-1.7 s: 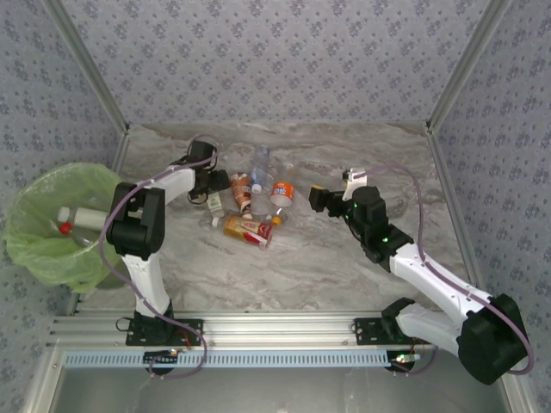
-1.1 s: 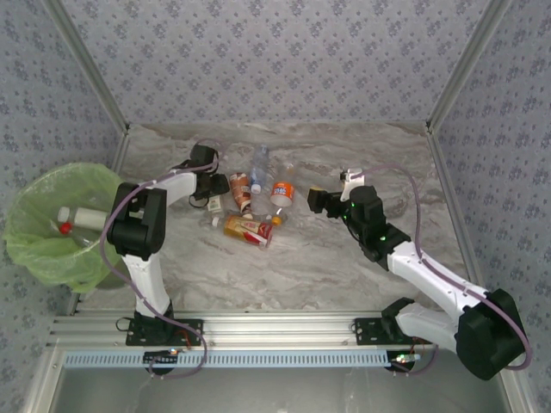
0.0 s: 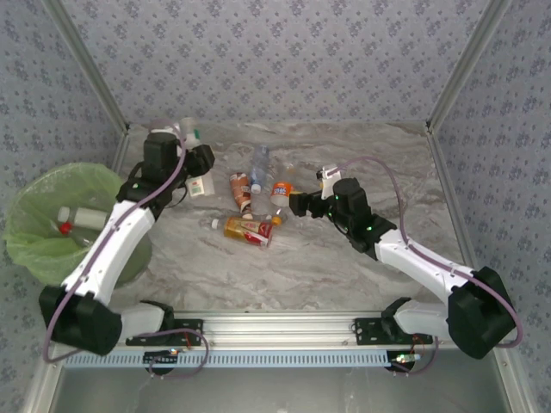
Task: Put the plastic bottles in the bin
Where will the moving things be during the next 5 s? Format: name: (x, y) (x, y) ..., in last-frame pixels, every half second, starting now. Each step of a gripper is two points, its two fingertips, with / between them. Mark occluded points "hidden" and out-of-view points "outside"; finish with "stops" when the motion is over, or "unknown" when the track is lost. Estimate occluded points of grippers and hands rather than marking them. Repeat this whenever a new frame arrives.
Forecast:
clear bottle with green and white label: (195, 159) (169, 151) (139, 146) (96, 155) (52, 183) (43, 219) (44, 220) (61, 230) (65, 233) stops
robot's left gripper: (188, 156)/(204, 150) (163, 144)/(181, 137) (133, 135)/(152, 129) (80, 143)/(103, 132) (33, 188)/(55, 171) (8, 236)/(21, 215) (8, 235)/(30, 197) (41, 207)/(68, 173) (96, 176)/(129, 152) (172, 172)/(205, 157) (202, 221)/(223, 197)
robot's right gripper: (293, 191)/(321, 183) (286, 188)/(314, 179) (282, 188)/(309, 178) (281, 190)/(308, 179) (279, 191)/(307, 179) (272, 184)/(299, 172) (268, 187)/(295, 174) (268, 187)/(295, 174) (269, 187)/(296, 174) (279, 190)/(307, 180) (298, 188)/(328, 186)

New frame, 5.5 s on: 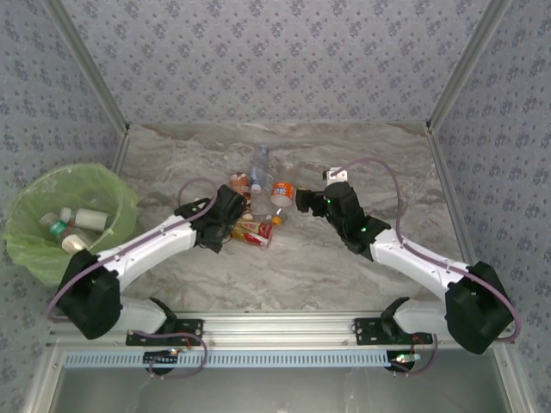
amber bottle with red label: (244, 231) (244, 231) (244, 231) (240, 234) (244, 235) (249, 230) (254, 223) (251, 211) (244, 195) (228, 172) (200, 157)
robot's left gripper: (217, 235)/(232, 207) (233, 235)/(246, 207) (241, 241)/(255, 218) (228, 240)/(246, 224) (225, 236)/(249, 225) (242, 227)/(260, 223) (247, 213)/(265, 211) (244, 201)/(262, 201) (236, 183)/(255, 182) (218, 157)/(238, 156) (181, 141)/(205, 139)
robot's right gripper: (303, 188)/(334, 186) (307, 186)/(338, 185) (310, 190)/(341, 189) (311, 189)/(342, 189) (311, 190)/(342, 190) (311, 190)/(342, 190) (309, 187)/(340, 186) (300, 188)/(330, 184) (289, 195)/(317, 185) (266, 204)/(291, 186) (259, 205)/(284, 186)

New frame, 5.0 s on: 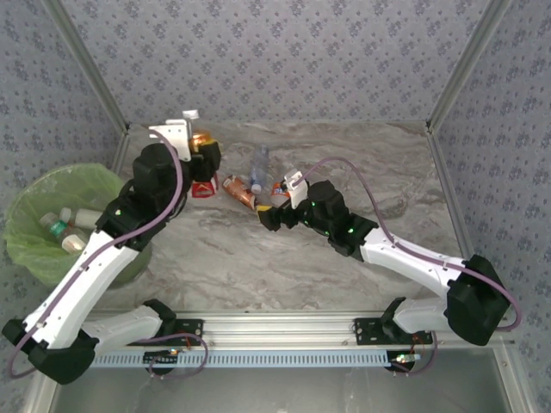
amber bottle with red label: (200, 157) (159, 169) (117, 181) (84, 191) hidden hidden hidden hidden hidden (97, 213) (97, 213)
clear bottle with orange label: (282, 191) (282, 191) (282, 191) (282, 191) (282, 191) (282, 191) (282, 191) (283, 191) (291, 193) (299, 195) (297, 196)
robot's left gripper: (182, 141)/(206, 139) (92, 145)/(118, 133) (48, 181)/(69, 162) (50, 202)/(79, 169) (56, 198)/(85, 166) (81, 182)/(111, 155) (119, 168)/(145, 150) (141, 172)/(164, 158) (183, 173)/(210, 166) (204, 175)/(232, 169) (225, 173)/(250, 165)
robot's right gripper: (259, 205)/(284, 186) (259, 205)/(283, 186) (259, 206)/(283, 186) (260, 204)/(285, 185) (274, 189)/(303, 178) (281, 200)/(310, 200) (269, 192)/(297, 195) (272, 195)/(296, 198) (280, 197)/(299, 199) (291, 204)/(309, 205) (296, 200)/(314, 199)

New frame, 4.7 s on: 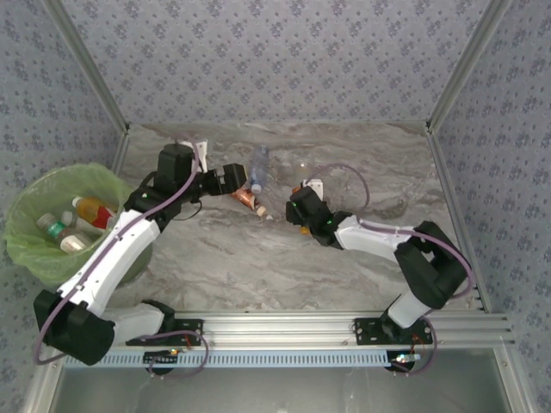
clear bottle with orange label: (302, 195) (294, 196) (286, 196) (279, 195) (272, 191) (259, 191) (241, 194) (195, 181) (148, 167) (108, 163) hidden
robot's left gripper: (213, 175)/(240, 169) (238, 168)/(261, 160) (267, 170)/(289, 163) (268, 159)/(281, 153) (262, 154)/(277, 149) (243, 153)/(260, 149) (223, 153)/(241, 150) (189, 125)/(212, 125) (121, 106)/(152, 105) (44, 121)/(80, 112) (11, 141)/(44, 126)
robot's right gripper: (293, 204)/(312, 204) (295, 202)/(312, 198) (280, 205)/(295, 198) (274, 209)/(287, 201) (268, 208)/(286, 196) (287, 191)/(314, 183) (296, 186)/(324, 183) (289, 186)/(317, 182) stops

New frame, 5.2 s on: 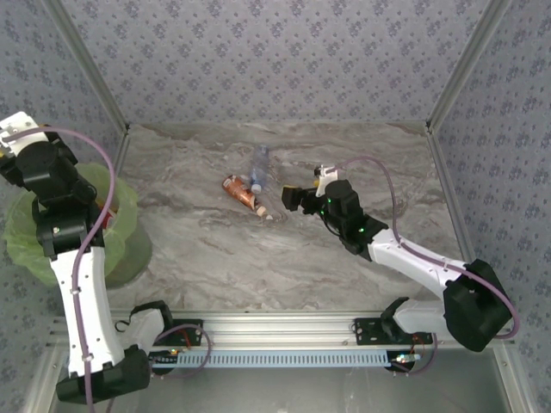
amber bottle with red label: (97, 213) (97, 213) (97, 213) (97, 213) (98, 214) (99, 216) (100, 218) (103, 217) (107, 216) stops
clear bottle with orange label: hidden (50, 198) (66, 207) (71, 210) (75, 211) (81, 212) (88, 213) (91, 215) (93, 218) stops
bin with green liner: (76, 227) (76, 227) (76, 227) (76, 227) (76, 227) (77, 228) (78, 228) (81, 229) (84, 230) stops
robot's left gripper: outside/(24, 135) outside/(13, 152) (14, 216)/(34, 179) (16, 194)/(40, 156) (34, 176)/(51, 157) (9, 150)/(27, 128) (40, 166)/(52, 151) (59, 179)/(75, 157) (99, 166)/(119, 143) (122, 170)/(139, 148) (126, 168)/(143, 148)
robot's right gripper: (287, 185)/(315, 181) (283, 182)/(311, 178) (281, 183)/(309, 179) (281, 184)/(308, 180) (280, 185)/(307, 181) (280, 185)/(307, 182) (280, 188)/(308, 184) (278, 188)/(305, 183) (259, 202)/(284, 193) (245, 203)/(264, 194) (249, 207)/(262, 201)

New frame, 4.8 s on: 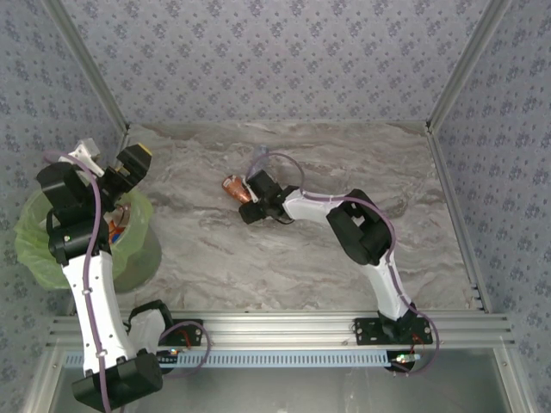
brown coffee bottle: (243, 194) (246, 191) (264, 197) (268, 185) (268, 176) (265, 176) (262, 174) (244, 174) (224, 174) (204, 177) (152, 176)
robot's left gripper: (123, 168)/(141, 148) (139, 166)/(157, 149) (178, 161)/(200, 148) (217, 161)/(241, 153) (244, 166)/(271, 159) (260, 163)/(274, 159) (257, 162)/(270, 159) (236, 159)/(249, 154) (214, 157)/(228, 153) (193, 160)/(209, 156) (132, 160)/(153, 155)
robot's right gripper: (246, 210)/(263, 201) (252, 207)/(258, 204) (269, 215)/(277, 211) (273, 200)/(281, 198) (267, 197)/(274, 194) (264, 199)/(271, 195) (259, 199)/(270, 193) (257, 199)/(281, 186) (276, 183)/(305, 178) (291, 182)/(320, 184) (291, 182)/(320, 185)

